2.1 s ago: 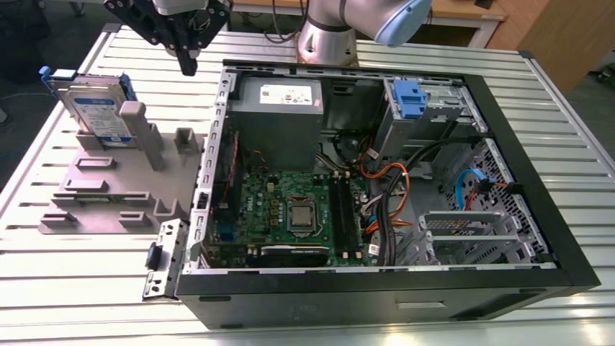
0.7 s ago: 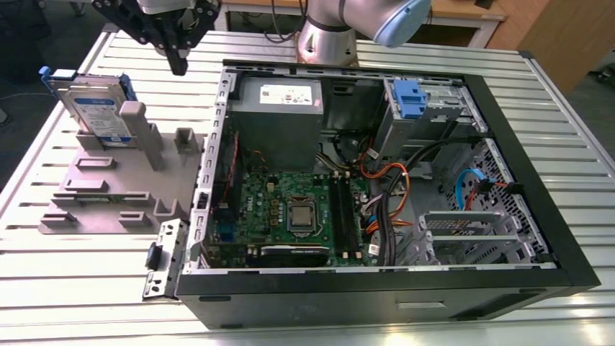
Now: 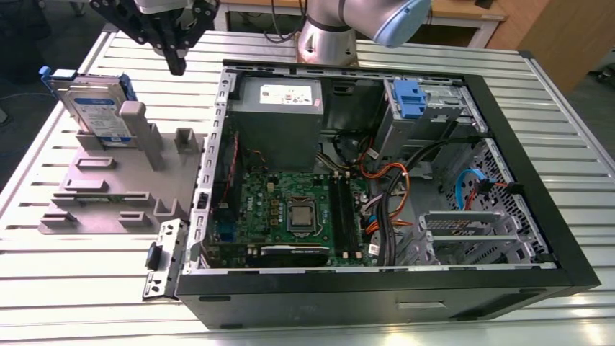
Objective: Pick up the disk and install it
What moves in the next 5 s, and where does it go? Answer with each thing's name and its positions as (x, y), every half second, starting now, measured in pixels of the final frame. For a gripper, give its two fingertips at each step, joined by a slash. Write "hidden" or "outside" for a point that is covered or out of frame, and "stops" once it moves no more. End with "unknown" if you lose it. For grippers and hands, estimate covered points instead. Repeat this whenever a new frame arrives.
gripper: (181, 71)/(181, 71) (180, 71)/(180, 71) (179, 71)/(178, 71) (178, 71)/(177, 71) (176, 71)/(176, 70) (175, 70)/(175, 70) (174, 70)/(173, 70) (173, 70)/(172, 70) stops

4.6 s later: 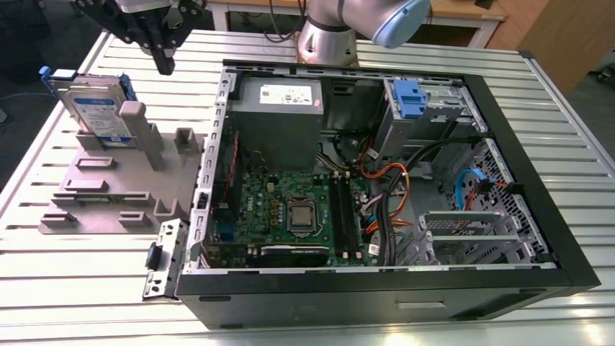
gripper: (170, 70)/(169, 70) (169, 70)/(168, 70) (167, 70)/(167, 70) (166, 70)/(166, 70) (165, 70)/(164, 70) (163, 70)/(163, 70) (162, 70)/(162, 70) (153, 69)/(153, 69) stops

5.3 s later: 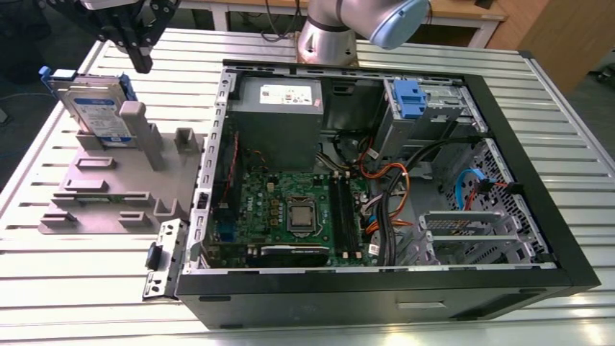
gripper: (148, 69)/(148, 69) (141, 68)/(141, 68) (141, 67)/(140, 67) (141, 67)/(140, 67) (141, 66)/(140, 66) (136, 66)/(136, 66) (129, 66)/(128, 66) (128, 67)/(128, 67) (127, 67)/(127, 67) (126, 67)/(126, 67) (121, 66)/(121, 66)

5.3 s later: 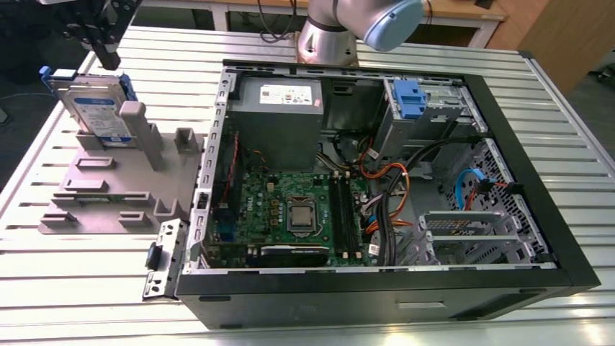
gripper: (115, 66)/(114, 66) (106, 65)/(105, 65) (100, 65)/(99, 65) (100, 65)/(99, 65) (100, 65)/(99, 65) (96, 63)/(96, 63) (92, 58)/(91, 58) (78, 55)/(77, 55) (62, 53)/(62, 53) (53, 53)/(52, 53) (53, 53)/(52, 53)

